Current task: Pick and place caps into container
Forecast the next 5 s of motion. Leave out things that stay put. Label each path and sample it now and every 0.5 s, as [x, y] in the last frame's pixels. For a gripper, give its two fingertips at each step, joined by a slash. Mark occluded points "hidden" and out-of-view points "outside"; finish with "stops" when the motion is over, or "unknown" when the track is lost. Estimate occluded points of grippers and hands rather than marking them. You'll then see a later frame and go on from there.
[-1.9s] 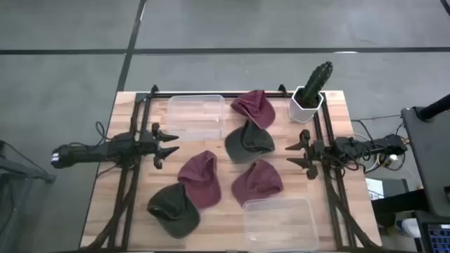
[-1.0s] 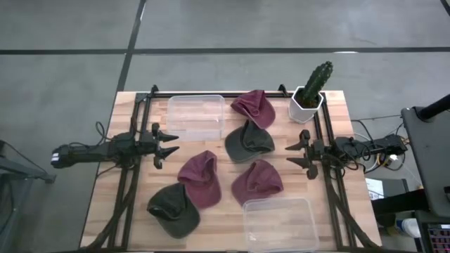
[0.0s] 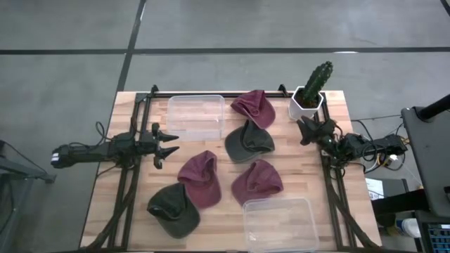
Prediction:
robot's left gripper: [178, 139]/[179, 148] [177, 136]/[177, 145] [175, 133]/[174, 141] [171, 130]/[167, 136] stops
robot's right gripper: [301, 116]/[297, 120] [299, 114]/[295, 117] [285, 125]/[287, 129] [276, 121]/[280, 126] [272, 118]/[276, 123] [272, 119]/[277, 124] [274, 114]/[278, 119] [273, 113]/[278, 119] [268, 113]/[272, 118] [269, 114]/[269, 114] [270, 107]/[270, 107]

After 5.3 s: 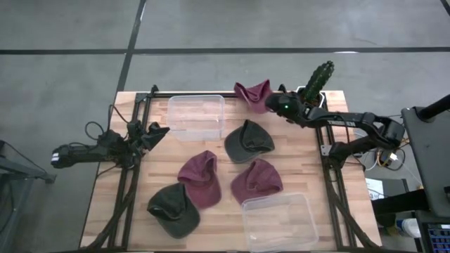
maroon cap: [255, 96] [256, 89] [247, 82] [228, 77] [209, 85] [195, 94] [194, 102] [193, 110] [198, 117] stops
robot's right gripper: [271, 103]/[271, 103] [273, 96]/[273, 96] [265, 91]/[265, 91] [251, 85]/[251, 85] [224, 86]/[224, 86] [214, 93]/[214, 93] [207, 101]/[207, 101] [208, 101]/[209, 101] [208, 103]/[212, 101] [205, 107]/[211, 104] [204, 119]/[207, 116]

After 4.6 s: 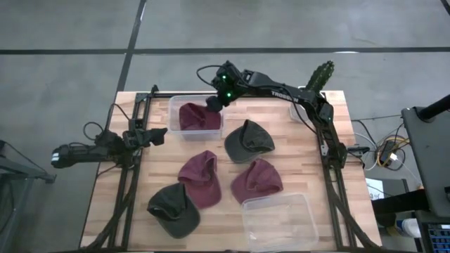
maroon cap: [257, 183] [257, 183] [257, 183] [257, 183] [257, 183] [257, 182] [257, 182] [257, 182] [256, 185] [251, 183] [239, 172]
robot's right gripper: [205, 111]/[210, 108] [204, 122]/[207, 119] [220, 143]/[221, 139] [231, 166]/[230, 161] [241, 173]/[240, 168] [247, 176]/[247, 171] [238, 174]/[237, 169] [242, 177]/[241, 173] [243, 177]/[243, 175] [241, 170]/[241, 170] [241, 155]/[241, 155]

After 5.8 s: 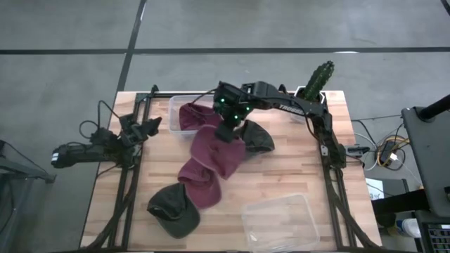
maroon cap: [217, 151] [199, 127] [195, 119] [192, 110] [189, 115] [186, 115] [188, 116] [190, 118] [186, 132] [187, 147] [195, 156]
robot's left gripper: [162, 119]/[157, 121] [166, 122]/[162, 124] [169, 121]/[167, 122] [167, 117]/[166, 118] [168, 115]/[167, 115] [172, 115]/[173, 116] [172, 115]/[172, 115] [173, 118]/[173, 118] [176, 129]/[176, 129] [178, 139]/[178, 139] [186, 143]/[186, 143]
robot's right gripper: [219, 131]/[219, 130] [208, 112]/[208, 112] [206, 102]/[206, 102] [205, 95]/[205, 95] [201, 100]/[201, 100] [198, 100]/[198, 99] [197, 99]/[197, 99] [196, 96]/[202, 93] [199, 97]/[203, 93] [198, 108]/[201, 105] [202, 126]/[205, 123]

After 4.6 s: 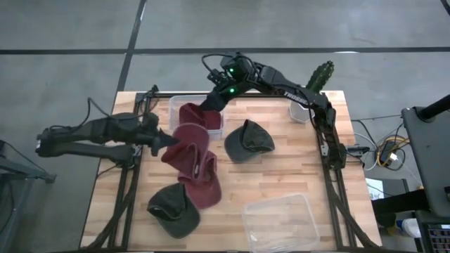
maroon cap: [187, 150] [196, 156] [198, 155] [198, 154] [197, 151] [194, 133] [190, 102] [192, 105] [193, 109] [195, 113] [196, 115]
robot's left gripper: [180, 140]/[180, 140] [187, 142]/[187, 142] [189, 140]/[189, 141] [189, 138]/[189, 139] [189, 131]/[190, 133] [176, 105]/[178, 111] [166, 95]/[169, 101] [163, 92]/[166, 97] stops
robot's right gripper: [198, 110]/[201, 107] [202, 129]/[205, 126] [205, 136]/[208, 133] [207, 135]/[208, 135] [207, 134]/[207, 134] [207, 120]/[207, 120] [203, 89]/[204, 89] [202, 96]/[202, 96] [205, 101]/[205, 101] [207, 107]/[212, 106] [205, 100]/[211, 97]

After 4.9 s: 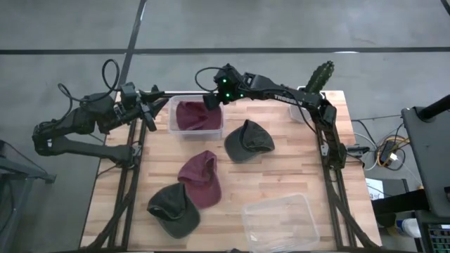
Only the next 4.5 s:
maroon cap: [201, 180] [201, 180] [201, 180] [201, 180] [201, 180] [201, 180] [201, 180] [200, 179] [201, 169] [202, 156]
robot's right gripper: [205, 102]/[212, 99] [201, 119]/[206, 117] [212, 155]/[216, 152] [222, 176]/[227, 172] [216, 178]/[223, 173] [215, 179]/[221, 175] [215, 181]/[218, 179] [216, 178]/[216, 178] [220, 170]/[220, 170] [223, 142]/[224, 142]

